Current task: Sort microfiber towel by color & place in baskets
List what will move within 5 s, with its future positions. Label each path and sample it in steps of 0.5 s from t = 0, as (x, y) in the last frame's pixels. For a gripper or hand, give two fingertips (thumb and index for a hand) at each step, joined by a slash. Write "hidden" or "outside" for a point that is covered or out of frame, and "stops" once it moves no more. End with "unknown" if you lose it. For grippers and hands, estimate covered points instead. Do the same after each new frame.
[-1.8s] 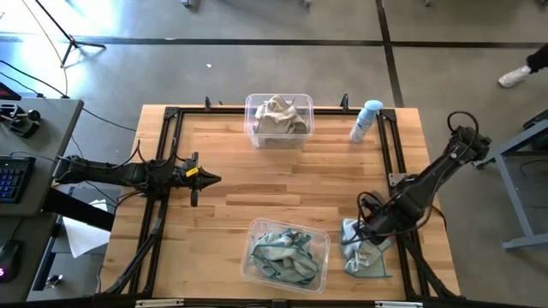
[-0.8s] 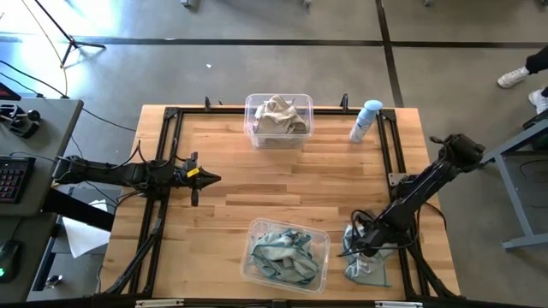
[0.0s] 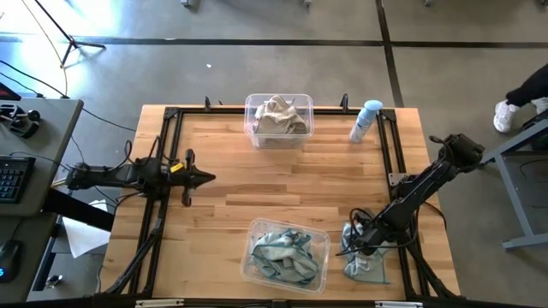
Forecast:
light blue microfiber towel: (364, 252) (361, 248) (357, 221) (343, 208) (316, 222) (283, 239) (278, 252) (280, 255) stops
robot's right gripper: (358, 242)/(370, 238) (359, 237)/(360, 236) (363, 217)/(363, 217) (350, 200)/(351, 200) (320, 220)/(321, 219) (283, 234)/(283, 233) (286, 248)/(286, 247) (290, 254)/(290, 254) (291, 254)/(291, 253) (290, 258)/(291, 246) (292, 245)/(292, 232)

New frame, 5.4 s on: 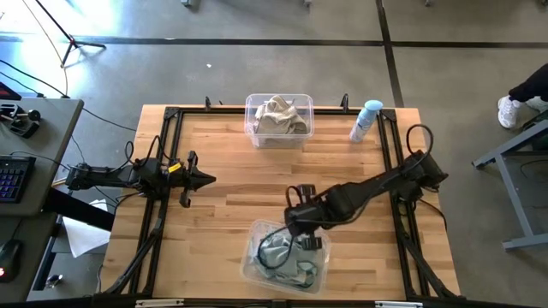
robot's right gripper: (297, 222)/(297, 219) (304, 204)/(304, 204) (320, 199)/(320, 199) (331, 194)/(331, 194) (337, 187)/(337, 187) (340, 184)/(340, 184) (347, 182)/(347, 182) (345, 185)/(345, 185) stops

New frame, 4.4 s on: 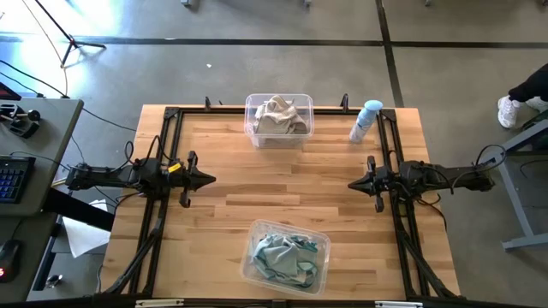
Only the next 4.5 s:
hand on the right: outside outside outside outside outside (510, 8)/(514, 12) (509, 13)/(513, 18) outside outside (535, 22)/(539, 28)

